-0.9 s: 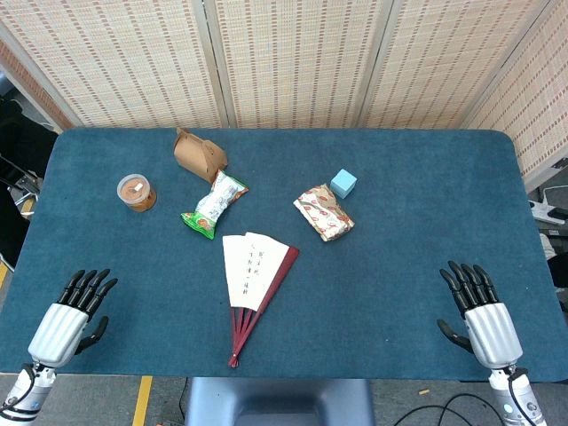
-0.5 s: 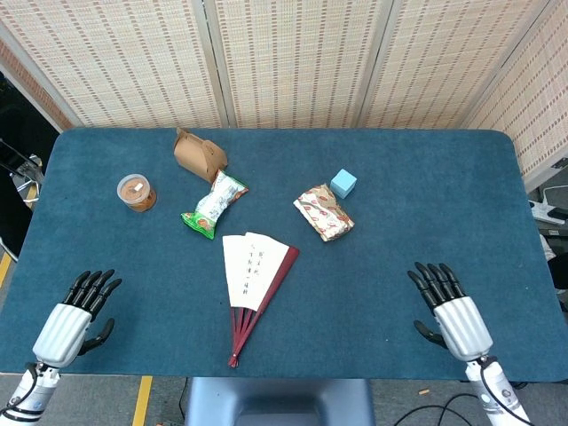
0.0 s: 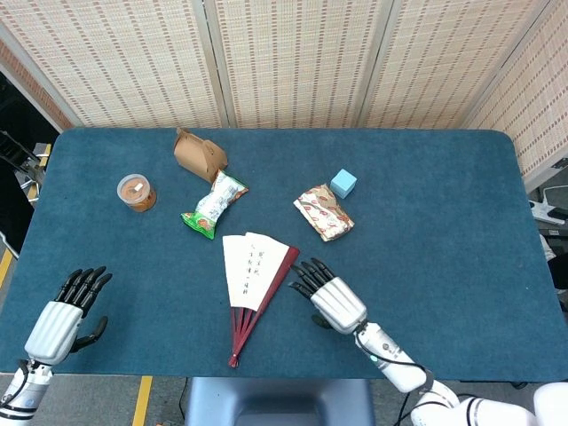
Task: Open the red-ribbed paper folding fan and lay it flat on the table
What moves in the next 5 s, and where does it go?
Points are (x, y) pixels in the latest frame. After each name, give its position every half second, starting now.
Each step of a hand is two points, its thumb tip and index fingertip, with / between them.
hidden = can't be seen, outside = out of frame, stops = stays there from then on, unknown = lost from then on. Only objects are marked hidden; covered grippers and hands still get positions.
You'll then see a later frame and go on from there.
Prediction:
red-ribbed paper folding fan: (255, 280) (255, 280) (255, 279) (249, 282) (224, 277) (218, 273) (209, 270) (204, 269) (200, 270) (213, 260) (234, 248)
left robot hand: (106, 317)/(111, 275) (101, 313)/(106, 272) (100, 313)/(104, 271) (105, 315)/(112, 281) (131, 318)/(139, 285) (156, 308)/(160, 260) (182, 296)/(178, 250) (196, 287)/(190, 248) (196, 283)/(198, 250) (182, 272)/(184, 240) (172, 263)/(172, 230)
right robot hand: (312, 317)/(289, 284) (269, 307)/(257, 287) (260, 296)/(252, 282) (251, 293)/(243, 276) (239, 289)/(227, 259) (224, 283)/(217, 253) (213, 277)/(210, 251) (206, 278)/(204, 251) (205, 277)/(203, 250) (216, 267)/(217, 248) (233, 262)/(233, 248)

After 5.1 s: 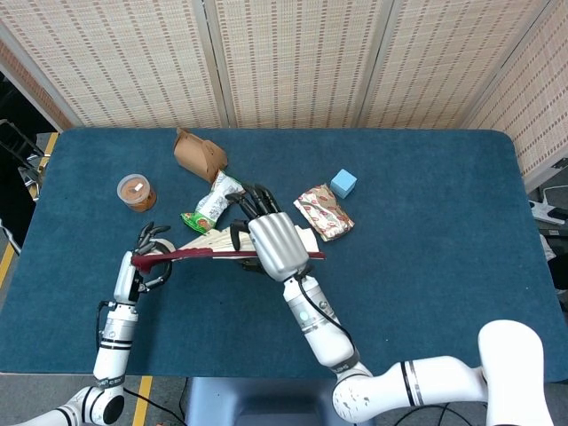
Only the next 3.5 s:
red-ribbed paper folding fan: (240, 245) (258, 242) (277, 239) (291, 240) (282, 252) (300, 266) (327, 275) (334, 280)
left robot hand: (170, 262)/(169, 228) (159, 268)/(165, 248) (154, 257)/(160, 244) (146, 253)/(150, 238) (134, 253)/(134, 226) (114, 249)/(113, 222) (116, 250)/(115, 225) (117, 253)/(115, 227)
right robot hand: (238, 262)/(237, 248) (269, 264)/(267, 251) (286, 258)/(286, 246) (293, 257)/(294, 246) (293, 273)/(288, 259) (341, 306)/(328, 283) (375, 317)/(359, 289) (393, 317)/(371, 275)

